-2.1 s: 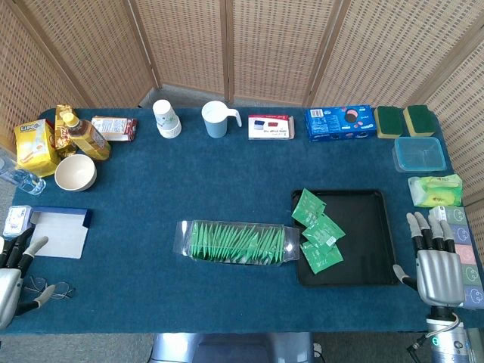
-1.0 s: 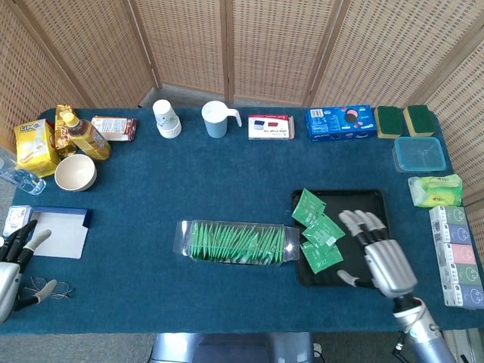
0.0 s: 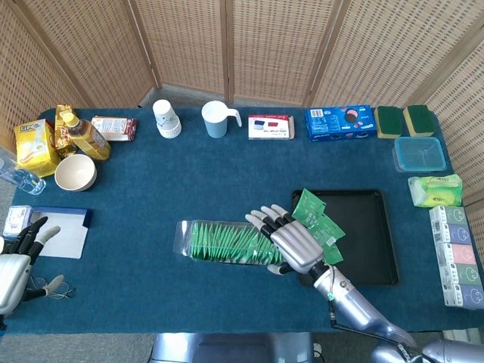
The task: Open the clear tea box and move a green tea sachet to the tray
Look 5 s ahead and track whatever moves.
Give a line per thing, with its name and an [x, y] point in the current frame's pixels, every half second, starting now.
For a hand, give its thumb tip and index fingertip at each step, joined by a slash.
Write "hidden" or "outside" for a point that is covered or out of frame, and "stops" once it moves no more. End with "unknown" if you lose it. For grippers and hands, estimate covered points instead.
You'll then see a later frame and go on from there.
clear plastic tea box with hinged lid: [237, 242] [236, 240] [236, 240] [235, 237] [235, 237] [235, 236] [236, 232] [237, 228] stops
right robot hand: [269, 267]/[247, 216] [266, 250]/[246, 202] [267, 226]/[251, 185] [271, 213]/[258, 195] [273, 214]/[263, 213] [275, 213]/[264, 213] [276, 200]/[262, 178] [277, 209]/[262, 175] [271, 216]/[253, 172] [267, 248]/[238, 211] [259, 252]/[231, 226]

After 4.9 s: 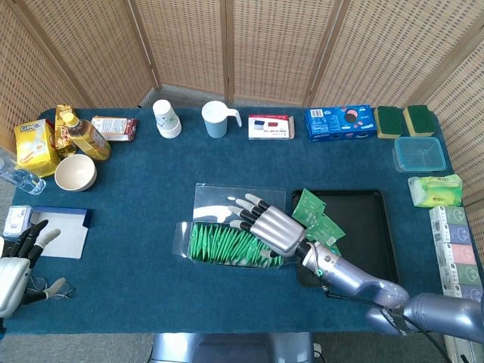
green tea sachet: [236, 246] [236, 246] [236, 246] [235, 247] [234, 248] [233, 248] [232, 248] [232, 248] [232, 250] [239, 244] [253, 228]
green tea sachet: [239, 246] [239, 246] [239, 246] [238, 247] [237, 248] [235, 248] [235, 248] [234, 248] [234, 250] [240, 246] [253, 229]
right robot hand: [262, 253]/[231, 224] [250, 249]/[230, 235] [245, 249]/[228, 240] [242, 250]/[224, 244] [239, 251]/[222, 248] [236, 251]/[221, 249] [234, 251]/[221, 250] [234, 251]/[223, 249] [234, 249]/[224, 245] [242, 244]/[231, 236] [263, 231]/[255, 219]

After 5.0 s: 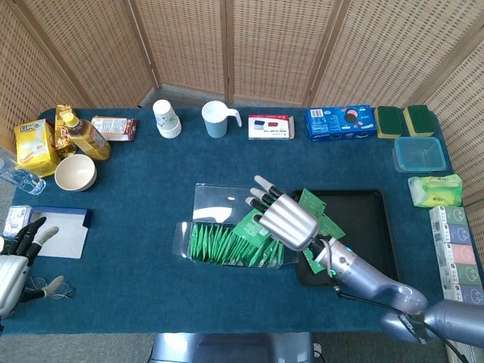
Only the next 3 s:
green tea sachet: [253, 228] [289, 212] [328, 210] [341, 217] [333, 201] [331, 212] [331, 212]
green tea sachet: [253, 229] [289, 214] [329, 211] [342, 222] stops
left robot hand: [62, 277]/[58, 228] [66, 275]/[63, 226] [67, 274]/[63, 225] [65, 275]/[62, 225] [64, 275]/[60, 225] [54, 285]/[48, 236] [51, 293]/[43, 246]
right robot hand: [263, 231]/[255, 219] [300, 220]/[296, 204] [341, 219]/[336, 201] [355, 226]/[349, 204] [360, 228]/[344, 179] [375, 236]/[377, 182] [389, 259]/[403, 206]

